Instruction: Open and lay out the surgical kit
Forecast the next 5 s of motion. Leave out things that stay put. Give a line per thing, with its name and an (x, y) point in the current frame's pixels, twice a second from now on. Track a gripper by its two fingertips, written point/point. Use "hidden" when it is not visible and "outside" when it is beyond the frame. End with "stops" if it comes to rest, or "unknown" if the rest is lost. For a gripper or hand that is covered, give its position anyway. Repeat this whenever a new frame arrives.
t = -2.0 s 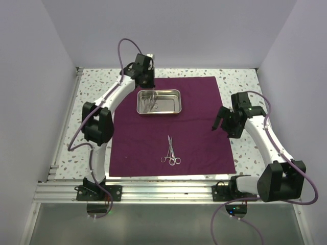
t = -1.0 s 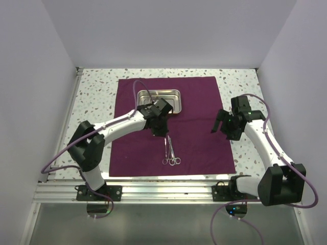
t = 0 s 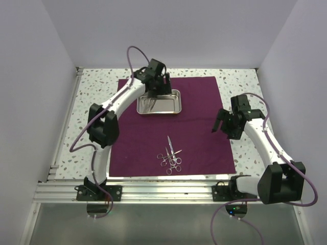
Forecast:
curved steel tweezers: (149, 104) (149, 104) (149, 104) (149, 100) (148, 94) (147, 103) (149, 103) (149, 103) (150, 103) (147, 98) (141, 123)
robot's left gripper: (158, 97)/(171, 95) (149, 100)/(160, 100) (147, 101)/(154, 101) (150, 100)/(150, 100) (151, 86)/(151, 86) (148, 95)/(150, 95) (147, 95)/(151, 95) (146, 107)/(149, 107) (152, 103)/(152, 103) (154, 90)/(154, 90) (143, 118)/(143, 118)
robot's right gripper: (213, 131)/(227, 137) (214, 128)/(228, 133) (214, 128)/(229, 134) (215, 127)/(229, 133) (214, 124)/(229, 130) (213, 122)/(228, 128) (214, 125)/(228, 131) (214, 125)/(228, 131) (214, 126)/(228, 131) (213, 126)/(228, 131) (212, 124)/(226, 130)

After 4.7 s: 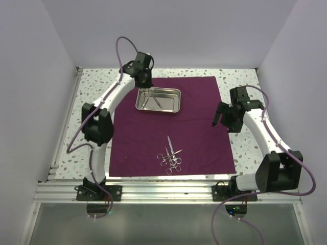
curved steel tweezers: (145, 94) (138, 149) (132, 156) stops
flat steel tweezers: (157, 102) (157, 102) (157, 102) (157, 102) (157, 102) (157, 102) (156, 102) (147, 102) (138, 131) (135, 157) (136, 158)
robot's left gripper: (149, 88)/(149, 88) (139, 145)/(139, 145) (130, 154)/(136, 152) (136, 111)/(146, 110) (151, 98)/(157, 98) (152, 101)/(158, 101) (156, 100)/(156, 100) (150, 90)/(150, 90) (134, 144)/(134, 144) (132, 153)/(133, 153) (135, 106)/(148, 105)
robot's right gripper: (213, 125)/(227, 131) (210, 124)/(224, 130) (206, 126)/(219, 131) (207, 125)/(220, 130) (213, 122)/(228, 127) (216, 125)/(231, 130) (216, 125)/(231, 130) (216, 124)/(231, 130) (211, 125)/(226, 130) (207, 126)/(221, 132) (209, 126)/(223, 131)

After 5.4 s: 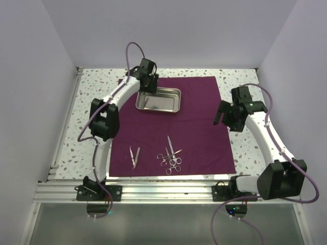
steel tray: (158, 100) (158, 100) (158, 100) (159, 100) (159, 100) (159, 100) (159, 100) (159, 99) (159, 96) (158, 85) (161, 93)
straight steel tweezers: (145, 103) (145, 103) (145, 103) (145, 100) (145, 98) (133, 136) (127, 152) (124, 155) stops
robot's left gripper: (142, 91)/(153, 92) (145, 96)/(152, 97) (146, 99)/(151, 100) (148, 98)/(148, 98) (148, 89)/(148, 89) (134, 128)/(134, 128) (126, 146)/(138, 144) (127, 108)/(140, 105) (137, 101)/(139, 101) (139, 86)/(139, 86) (140, 93)/(140, 93)
robot's right gripper: (215, 124)/(230, 129) (217, 124)/(233, 130) (217, 123)/(232, 128) (217, 123)/(232, 128) (216, 116)/(230, 121) (188, 94)/(202, 97) (160, 89)/(173, 91) (145, 96)/(158, 98) (154, 104)/(166, 105) (157, 100)/(171, 100) (159, 103)/(173, 104)

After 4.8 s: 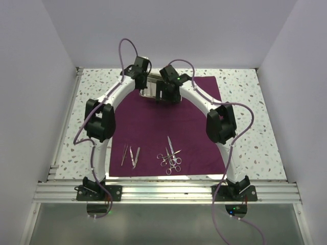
steel tray: (161, 88) (162, 102) (163, 102) (163, 103) (163, 104) (163, 103) (163, 102) stops
steel scalpel handle: hidden (176, 106) (177, 105) (178, 105) (177, 105) (175, 105) (173, 100) (187, 105) (203, 140) (204, 156) (201, 159)
thin steel instrument: (151, 88) (160, 109) (163, 112) (163, 114) hidden hidden hidden hidden hidden hidden hidden
robot's left gripper: (141, 88)/(141, 88) (143, 107)/(143, 107) (144, 107)/(144, 107) (144, 109)/(144, 109) (143, 109)/(143, 109) (143, 109)/(143, 109) (143, 108)/(143, 108) stops
robot's right gripper: (159, 101)/(172, 102) (162, 98)/(176, 99) (169, 102)/(182, 103) (168, 102)/(180, 103) (175, 98)/(180, 99) (178, 98)/(178, 98) (174, 89)/(174, 89) (189, 83)/(189, 83) (205, 131)/(205, 131) (204, 144)/(204, 144) (191, 125)/(206, 126)

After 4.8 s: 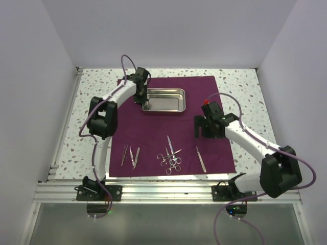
steel tray: (163, 100) (163, 101) (162, 102) (161, 102) (161, 103) (161, 103) (161, 103) (161, 103) (159, 103) stops
ring-handled steel forceps: (169, 157) (169, 157) (169, 157) (169, 157) (163, 156) (162, 155) (162, 155) (162, 155) (158, 153) stops
ring-handled steel forceps: (172, 161) (172, 161) (172, 161) (171, 161) (167, 160) stops
steel scalpel handle: (201, 159) (201, 159) (201, 159) (201, 159) (196, 159) stops
robot's right gripper: (196, 136)/(211, 136) (185, 137)/(190, 137) (185, 149)/(185, 149) (182, 155)/(182, 155) (176, 154)/(176, 154) (173, 145)/(173, 145) (177, 149)/(177, 149) (174, 150)/(174, 150) (165, 141)/(165, 141) (162, 140)/(162, 140) (150, 146)/(162, 142)

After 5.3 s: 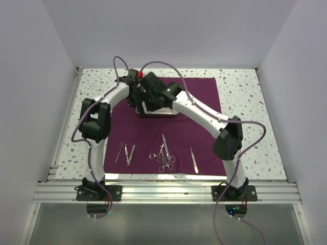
steel tray: (157, 103) (157, 102) (158, 106) (162, 109) (167, 112) (169, 113) (169, 112) (166, 109) (165, 114) (172, 115) (174, 114)
thin steel instrument: hidden hidden (156, 114) (160, 117) (164, 120) (166, 121) (168, 119) (171, 109) (174, 113) (181, 113) (179, 112)
robot's left gripper: (137, 107)/(137, 107) (136, 105)/(136, 105) (136, 109)/(136, 109) (142, 109)/(142, 109) (146, 114)/(146, 114) (149, 116)/(149, 116) (150, 116)/(150, 116) (144, 104)/(144, 104) (143, 117)/(143, 117) (153, 119)/(153, 119) (154, 118)/(154, 118)
robot's right gripper: (142, 111)/(157, 106) (154, 110)/(167, 107) (154, 112)/(166, 110) (155, 111)/(167, 110) (151, 109)/(163, 109) (153, 107)/(162, 107) (160, 107)/(164, 107) (156, 101)/(165, 102) (159, 108)/(168, 109) (162, 110)/(171, 110) (160, 104)/(171, 102)

